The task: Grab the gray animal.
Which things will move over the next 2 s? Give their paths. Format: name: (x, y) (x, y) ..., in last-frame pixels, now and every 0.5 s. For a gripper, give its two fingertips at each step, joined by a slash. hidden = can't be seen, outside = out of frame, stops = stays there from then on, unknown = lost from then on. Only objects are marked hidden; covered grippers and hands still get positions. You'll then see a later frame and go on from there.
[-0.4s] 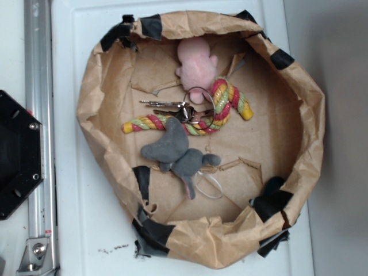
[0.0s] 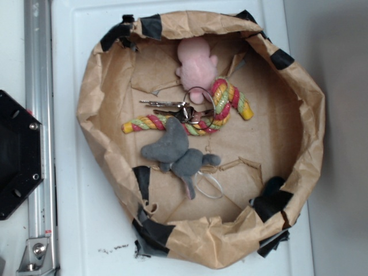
gray plush animal: (178, 155) (178, 155) (178, 155) (178, 159) (210, 158)
black robot gripper: outside (129, 108)/(119, 184) (182, 115)/(168, 171) (179, 133)/(173, 168) (200, 144)/(197, 167)

